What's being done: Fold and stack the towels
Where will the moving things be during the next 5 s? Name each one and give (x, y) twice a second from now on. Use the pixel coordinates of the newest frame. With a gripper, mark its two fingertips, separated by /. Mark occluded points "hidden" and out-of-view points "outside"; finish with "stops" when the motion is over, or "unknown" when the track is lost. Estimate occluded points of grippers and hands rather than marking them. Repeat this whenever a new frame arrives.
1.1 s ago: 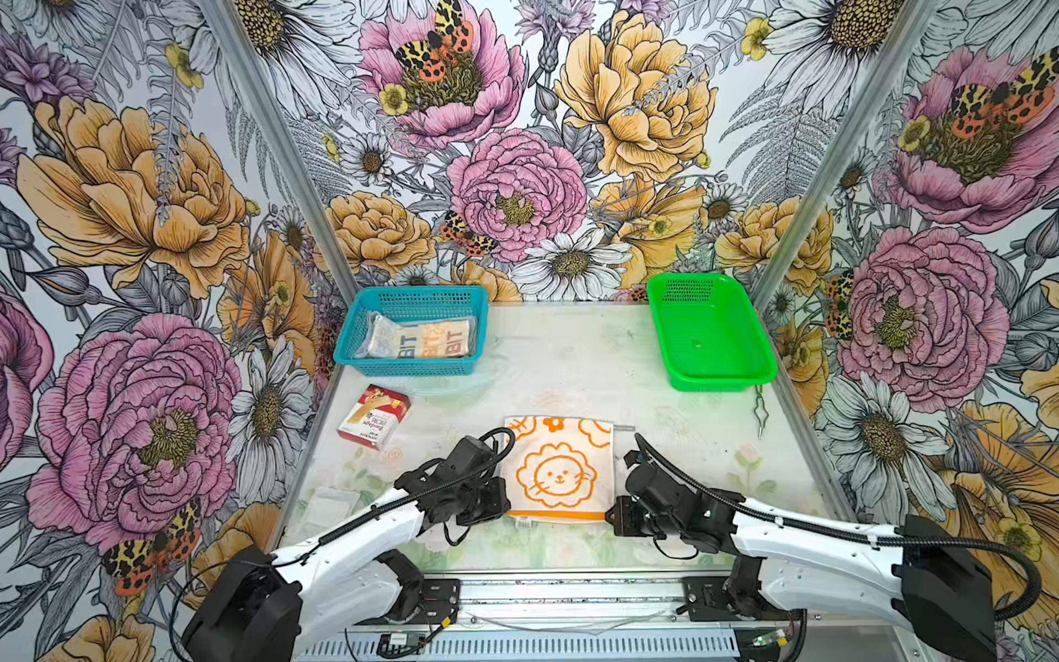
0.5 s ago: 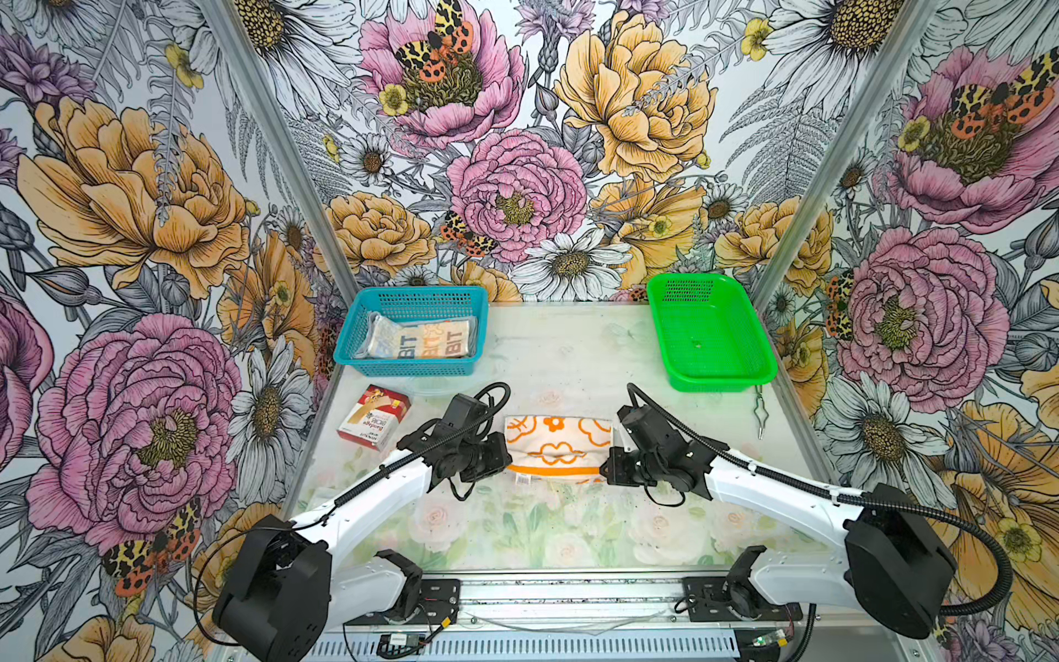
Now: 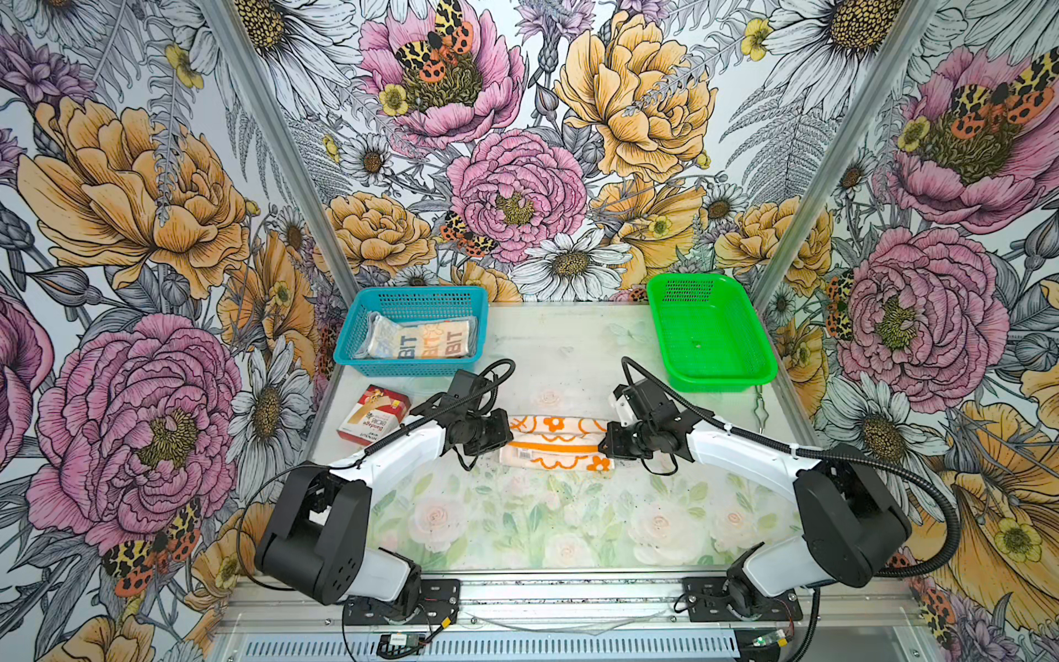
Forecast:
white towel with orange lion print: (556, 442) (557, 439) (558, 434) (558, 435) (558, 435) (558, 435) (561, 434) (552, 404) (524, 352) (500, 332) (482, 327)
left gripper: (513, 435)/(510, 442) (520, 419)/(517, 424) (529, 390)/(524, 397) (527, 397)/(522, 409) (524, 418)/(517, 429) (523, 420)/(513, 432) (531, 424)/(524, 432) (529, 390)/(525, 396) (513, 336)/(509, 340) (494, 314)/(489, 318) (470, 309)/(466, 313)
right gripper: (599, 444)/(601, 450) (599, 431)/(601, 438) (594, 404)/(598, 410) (592, 405)/(600, 413) (585, 431)/(590, 439) (589, 435)/(596, 444) (590, 435)/(596, 444) (590, 422)/(598, 435) (586, 404)/(601, 424) stops

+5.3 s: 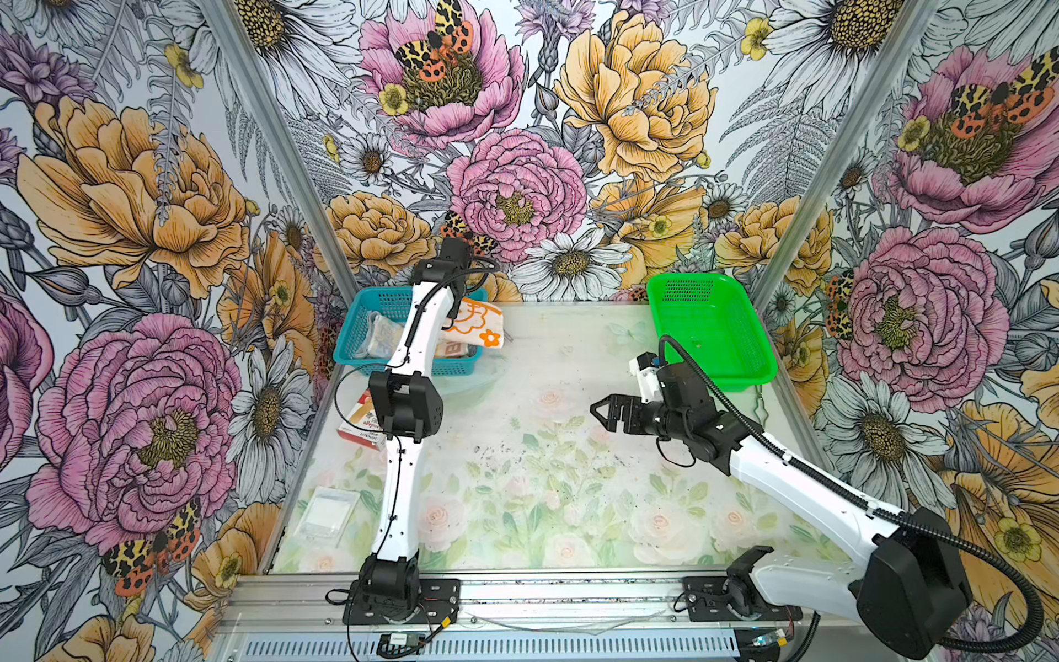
white towel with orange lion print: (470, 323) (450, 327) (437, 333) (426, 334) stops
left gripper: (455, 306)/(450, 309) (434, 317)/(429, 320) (422, 322)/(417, 325) (413, 324)/(406, 327) (417, 324)/(401, 328) (421, 339)/(398, 341) (419, 370)/(394, 368) (418, 401)/(390, 396) (412, 413)/(377, 411) (418, 403)/(372, 406) (430, 396)/(379, 399)
right gripper: (591, 407)/(607, 429) (585, 410)/(601, 431) (578, 412)/(595, 432) (575, 413)/(592, 432) (573, 415)/(590, 433) (592, 413)/(606, 433) (635, 407)/(643, 430) (677, 400)/(680, 428) (698, 407)/(697, 438) (692, 408)/(689, 439) (687, 393)/(683, 422)

